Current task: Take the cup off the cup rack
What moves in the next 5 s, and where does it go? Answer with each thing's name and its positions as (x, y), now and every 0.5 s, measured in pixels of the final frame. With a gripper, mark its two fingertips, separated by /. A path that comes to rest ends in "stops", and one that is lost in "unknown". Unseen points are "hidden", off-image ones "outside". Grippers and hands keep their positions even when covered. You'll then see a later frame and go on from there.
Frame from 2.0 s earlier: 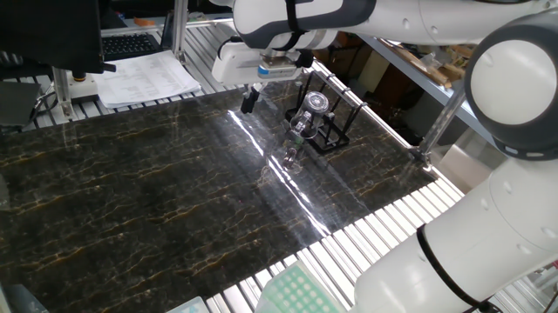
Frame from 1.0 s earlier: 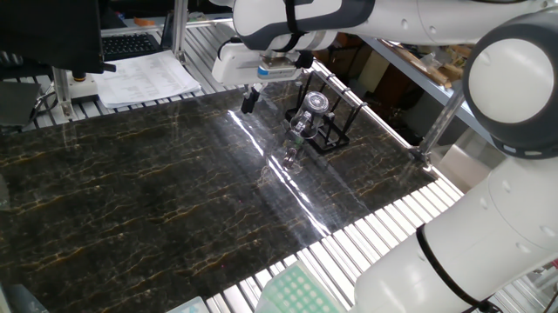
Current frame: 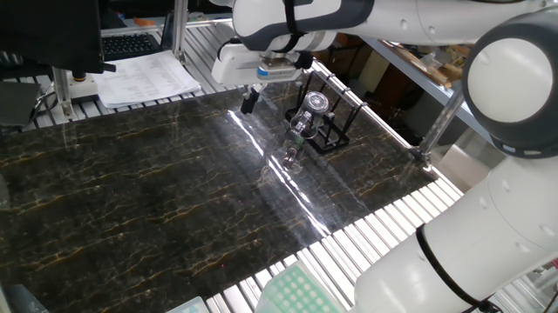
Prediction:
robot gripper: (243, 111)/(248, 112) (248, 112)/(253, 112) (253, 113)/(258, 113) (258, 114)/(263, 113) (260, 117)/(264, 116) (261, 120)/(266, 120) (261, 120)/(265, 120) (259, 119)/(264, 119) (259, 117)/(263, 117) (268, 116)/(273, 116) (280, 114)/(284, 115)

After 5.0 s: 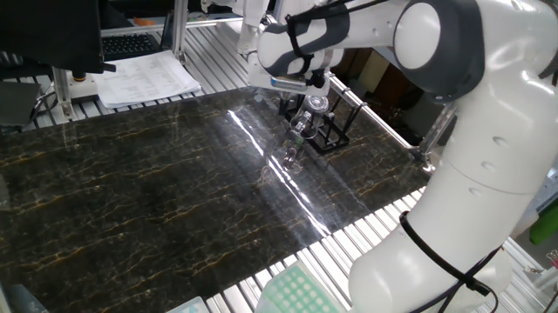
robot gripper: (280, 114)/(284, 115) (284, 117)/(288, 118) (285, 117)/(289, 119) (287, 119)/(290, 121) (292, 118)/(296, 119) (297, 119)/(300, 121) (290, 117)/(307, 124) (286, 116)/(311, 127) (286, 116)/(313, 128) (288, 118)/(315, 130) (288, 120)/(316, 132)

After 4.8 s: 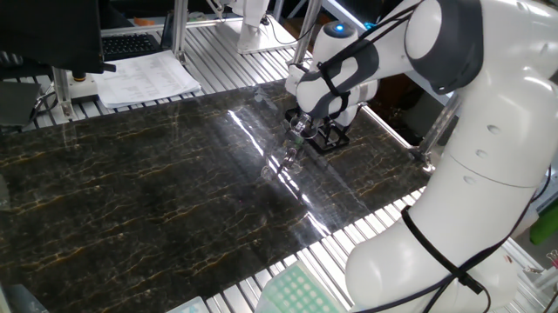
clear glass mug: (310, 116) (310, 116) (310, 116) (310, 116) (310, 116) (310, 116) (310, 116) (310, 116) (310, 112) (309, 108) (309, 102)
robot gripper: (289, 120)/(316, 132) (288, 121)/(316, 133) (288, 121)/(316, 133) (288, 122)/(315, 134) (287, 121)/(315, 133) (291, 122)/(311, 131) (296, 124)/(305, 128) (298, 125)/(303, 128) (298, 122)/(303, 125) (297, 118)/(303, 120) (297, 111)/(303, 114)

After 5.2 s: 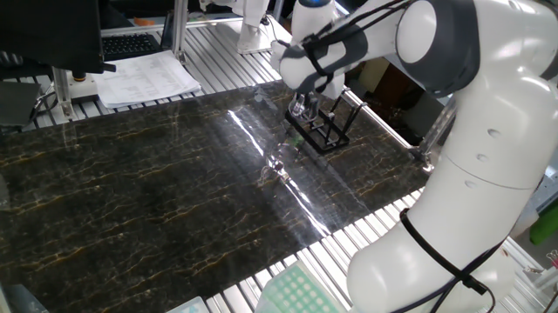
clear glass mug: (309, 99) (310, 90) (313, 88) (309, 87) (298, 90) (286, 92) (277, 99) (269, 110) (266, 117) (265, 123) (266, 126)
robot gripper: (296, 109)/(303, 111) (297, 99)/(303, 102) (298, 95)/(305, 97) (295, 93)/(302, 95) (283, 93)/(292, 96) (272, 94)/(281, 97) (263, 102)/(272, 104) (255, 113)/(264, 116) (255, 123)/(264, 125) (255, 130)/(264, 132) (257, 132)/(265, 135)

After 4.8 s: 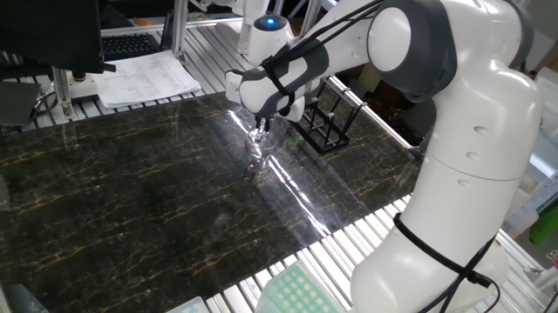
robot gripper: (256, 131)/(265, 134) (257, 133)/(266, 136) (257, 134)/(266, 136) (257, 134)/(266, 136) (257, 134)/(266, 136) (257, 134)/(266, 136) (257, 134)/(266, 136) (255, 133)/(269, 137) (248, 130)/(278, 138) stops

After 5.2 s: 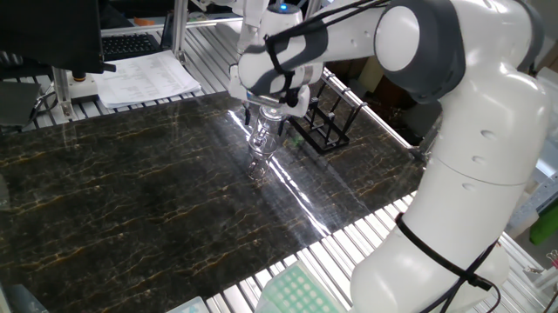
robot gripper: (247, 125)/(280, 135) (247, 124)/(281, 132) (248, 123)/(282, 129) (256, 123)/(275, 126) (263, 124)/(269, 125) (263, 124)/(268, 125) (258, 126)/(262, 127) (248, 129)/(253, 129) (244, 131)/(248, 131) stops

